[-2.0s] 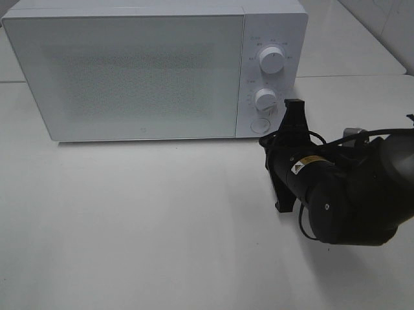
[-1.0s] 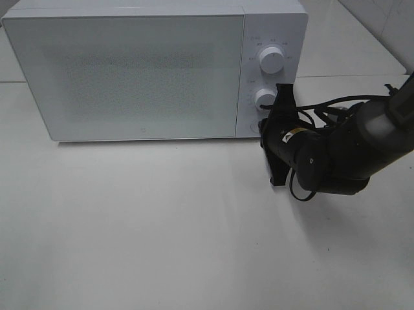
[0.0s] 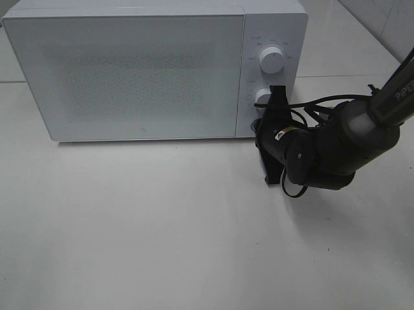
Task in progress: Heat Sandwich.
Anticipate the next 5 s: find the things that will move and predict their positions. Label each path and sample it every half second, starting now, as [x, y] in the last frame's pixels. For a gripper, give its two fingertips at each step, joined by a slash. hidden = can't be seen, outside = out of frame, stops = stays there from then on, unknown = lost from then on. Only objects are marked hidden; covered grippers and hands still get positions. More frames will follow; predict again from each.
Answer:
white microwave door: [129, 77] [127, 89] [97, 122] [78, 139] [75, 142] stops
right gripper: [256, 123]/[256, 127] [257, 122]/[257, 126] [257, 122]/[257, 126] [257, 122]/[257, 125] [257, 121]/[257, 125] [257, 127]/[257, 130] [259, 138]/[260, 142] [271, 141]/[273, 145] [278, 139]/[280, 141] [288, 145]/[290, 147] [294, 181]/[298, 185]

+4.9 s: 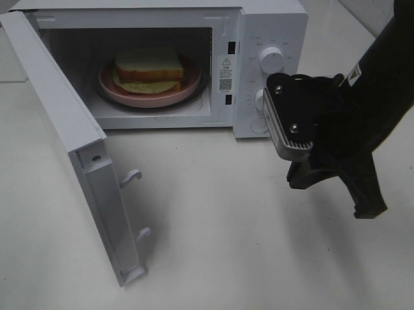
right gripper: [290, 179]/[294, 184] [310, 187]/[314, 191] [290, 181]/[293, 185] [259, 171]/[263, 175] [223, 149]/[227, 152] [196, 132]/[199, 139] [183, 119]/[185, 132] [174, 110]/[177, 127] [169, 103]/[171, 122] [164, 97]/[166, 118] [163, 99]/[165, 113]

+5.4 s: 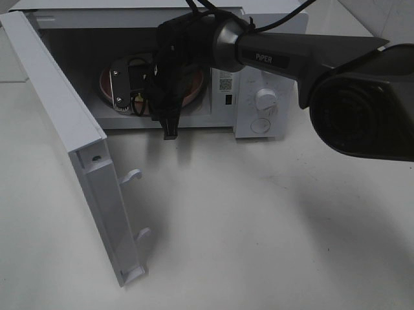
pink plate with sandwich: [151, 83] [156, 85] [157, 90] [156, 100] [154, 100] [153, 101] [165, 104] [186, 112] [209, 122] [242, 134] [292, 149]
right gripper: [163, 103]/[164, 110] [168, 105]/[169, 110] [175, 108]/[177, 114] [182, 112]/[184, 118] [186, 111]/[189, 117] [190, 112]/[193, 118] [204, 116]/[206, 122] [227, 129]/[227, 137] [252, 146]/[249, 156] [286, 165]/[282, 176] [331, 188]/[329, 197]

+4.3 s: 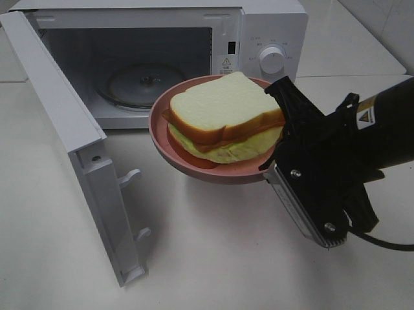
pink plate with sandwich: [223, 129] [272, 143] [322, 158] [361, 139] [395, 140] [413, 140] hidden hidden hidden hidden hidden
right gripper: [267, 156]/[263, 167] [313, 179]/[310, 188] [359, 202]/[357, 209] [383, 179]/[382, 187] [403, 176]/[403, 183] [413, 178]/[413, 185] outside outside [413, 192]/[413, 200] [412, 200]/[411, 207] [405, 207]/[403, 215]

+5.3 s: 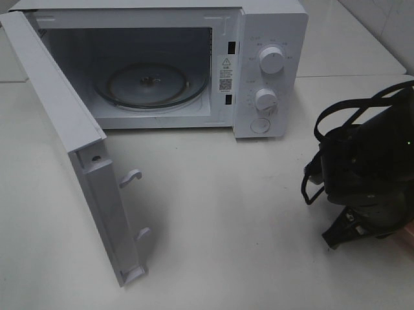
right gripper: [400, 209]/[397, 217] [400, 209]/[396, 218] [400, 209]/[395, 220] [402, 206]/[385, 234] [397, 202]/[372, 233] [405, 194]/[378, 218] [413, 184]/[404, 202] outside outside outside outside

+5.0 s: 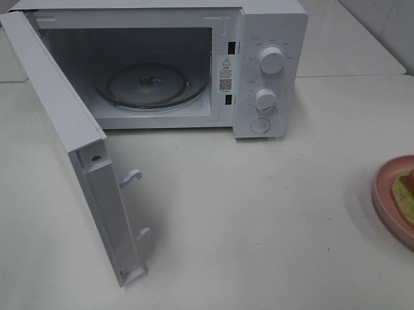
white microwave door: [75, 142] [75, 142] [75, 142] [75, 142] [75, 142] [75, 142] [75, 142] [75, 142] [80, 136] [105, 108] [129, 79]
left gripper: outside outside outside outside outside outside outside outside [21, 101]/[30, 129] [82, 91]/[98, 121] [143, 81]/[166, 113]

